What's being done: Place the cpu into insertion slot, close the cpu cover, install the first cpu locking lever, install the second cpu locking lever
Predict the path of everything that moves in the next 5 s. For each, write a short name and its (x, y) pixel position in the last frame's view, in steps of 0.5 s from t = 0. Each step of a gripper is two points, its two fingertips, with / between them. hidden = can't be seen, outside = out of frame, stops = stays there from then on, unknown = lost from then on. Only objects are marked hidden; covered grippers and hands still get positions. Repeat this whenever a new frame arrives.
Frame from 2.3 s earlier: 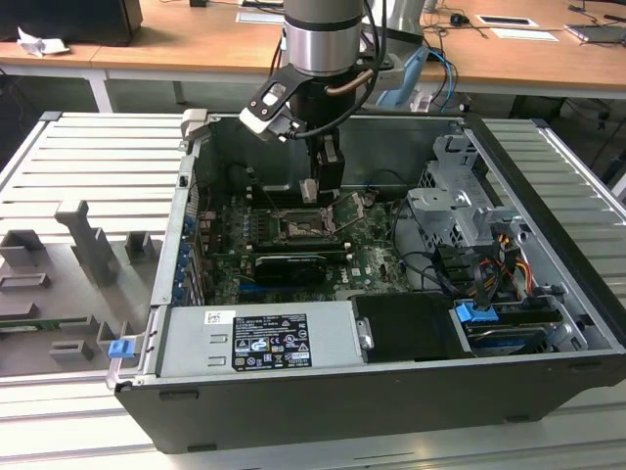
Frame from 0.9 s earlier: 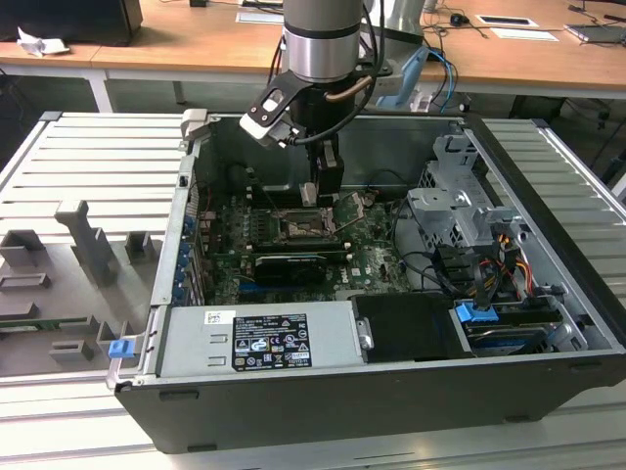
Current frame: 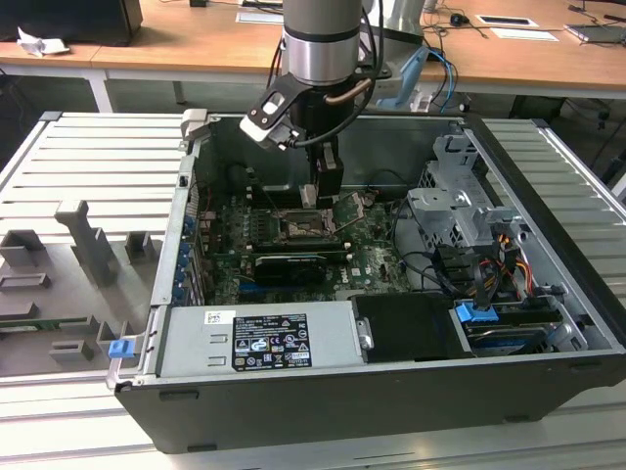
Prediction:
square silver CPU: (319, 196) (318, 197) (318, 198) (318, 199) (317, 201) (316, 203) (314, 205) (312, 208) (310, 212) (308, 215) (307, 218)
gripper: (323, 211)/(318, 190) (323, 212)/(318, 191) (323, 213)/(318, 192) (323, 215)/(317, 194) (322, 215)/(317, 194) (321, 215)/(317, 194) (319, 220)/(315, 199) (315, 223)/(312, 202) (312, 227)/(309, 207) (311, 229)/(308, 208) (309, 232)/(307, 211)

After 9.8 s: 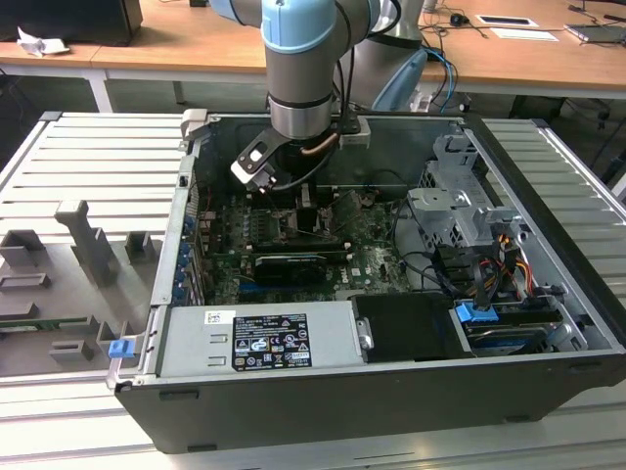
gripper: (306, 238)/(303, 217) (306, 238)/(303, 218) (306, 238)/(303, 218) (306, 239)/(303, 216) (306, 238)/(303, 215) (306, 235)/(304, 212) (306, 227)/(305, 217) (305, 221)/(305, 221) stops

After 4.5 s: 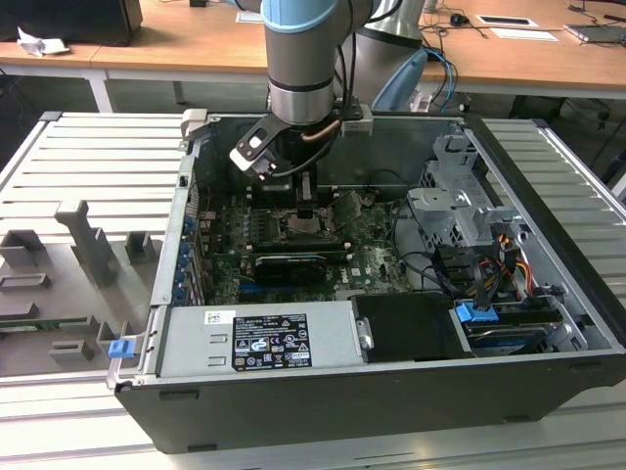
gripper: (305, 220)/(305, 220) (305, 220)/(305, 219) (305, 219)/(305, 219) (305, 218)/(305, 218) (305, 218)/(305, 218) (306, 217)/(306, 217) (307, 216)/(306, 216) (307, 211)/(306, 211) (306, 210)/(306, 209) stops

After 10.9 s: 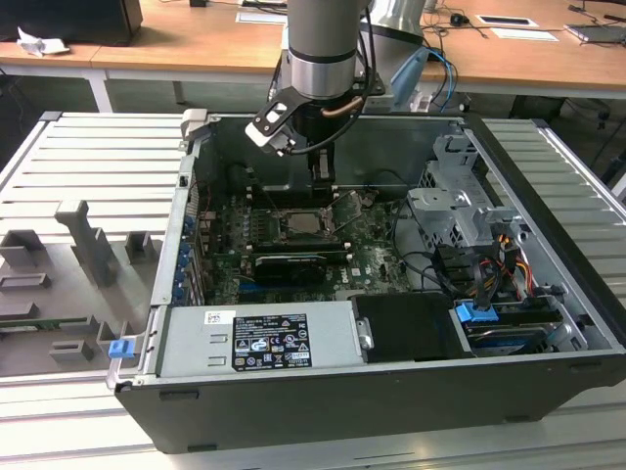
gripper: (318, 200)/(318, 200) (318, 200)/(318, 200) (319, 200)/(319, 200) (320, 200)/(320, 200) (320, 200)/(320, 200) (321, 199)/(321, 199) (321, 198)/(321, 198) (328, 197)/(328, 197) (335, 197)/(335, 197) (338, 197)/(338, 197) (341, 197)/(341, 197)

